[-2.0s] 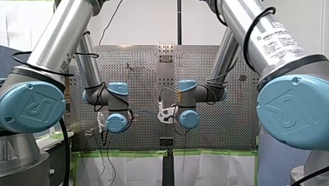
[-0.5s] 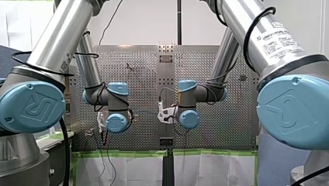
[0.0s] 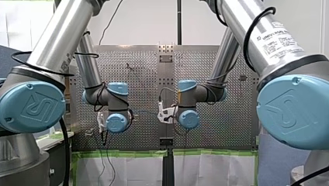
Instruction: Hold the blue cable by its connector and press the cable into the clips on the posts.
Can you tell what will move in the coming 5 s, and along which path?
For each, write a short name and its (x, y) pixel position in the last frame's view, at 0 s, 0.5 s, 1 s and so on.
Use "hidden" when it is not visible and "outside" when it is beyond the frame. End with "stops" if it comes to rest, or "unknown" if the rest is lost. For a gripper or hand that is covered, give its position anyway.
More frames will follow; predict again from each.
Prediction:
robot's left gripper: (129, 113) (129, 113) (129, 113) (129, 113) (129, 113) (129, 113) (129, 113) (123, 123) (121, 129) (120, 123) (124, 109)
robot's right gripper: (175, 110) (175, 110) (175, 110) (175, 110) (175, 110) (175, 110) (175, 110) (177, 116) (179, 128) (177, 119) (171, 98)

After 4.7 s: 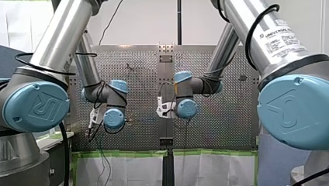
blue cable: (109, 143) (111, 137) (113, 132) (113, 129) (112, 127) (112, 126) (110, 125) stops
robot's left gripper: (121, 119) (126, 102) (126, 87) (123, 81) (122, 80) (120, 77) (120, 73) (119, 66) (121, 67) (119, 67) (118, 67)
robot's right gripper: (174, 111) (170, 92) (167, 90) (164, 84) (160, 75) (159, 69) (159, 62) (158, 60) (159, 63) (163, 63) (165, 63)

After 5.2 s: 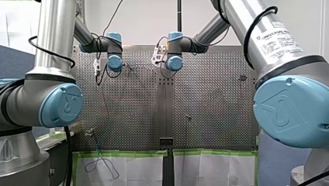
blue cable: (109, 123) (109, 119) (110, 118) (110, 117) (109, 117) (112, 118) (113, 122) (114, 123) stops
robot's left gripper: (118, 66) (118, 66) (118, 67) (118, 67) (116, 68) (116, 70) (115, 74) (120, 75) (122, 71) (124, 66) (125, 65)
robot's right gripper: (166, 63) (168, 63) (173, 64) (179, 65) (182, 67) (176, 66) (175, 67) (173, 67) stops

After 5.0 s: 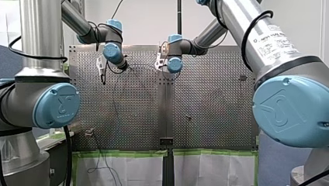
robot's left gripper: (125, 65) (129, 64) (136, 61) (138, 60) (138, 61) (138, 62) (137, 62) (138, 62) (138, 62) (139, 62) (142, 63)

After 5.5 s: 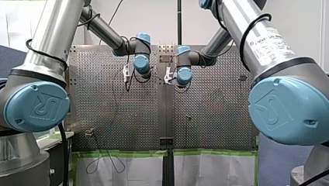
blue cable: (116, 118) (116, 115) (117, 113) (119, 111) (121, 109) (123, 109) (125, 109) (127, 108) (129, 107) stops
robot's left gripper: (148, 74) (149, 79) (154, 92) (160, 101) (163, 100) (165, 112) (166, 117) (172, 118) (177, 119) (179, 118) (184, 116)
robot's right gripper: (181, 84) (184, 92) (187, 95) (193, 102) (201, 117) (205, 126) (207, 121) (212, 121) (215, 117) (218, 116) (219, 116)

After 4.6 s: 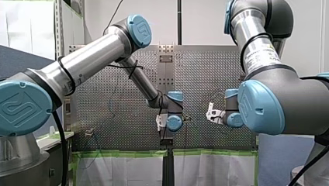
robot's left gripper: (180, 117) (184, 118) (183, 123) (183, 122) (185, 123) (188, 122) (185, 119) (185, 116) (183, 122) (182, 121) (182, 116)

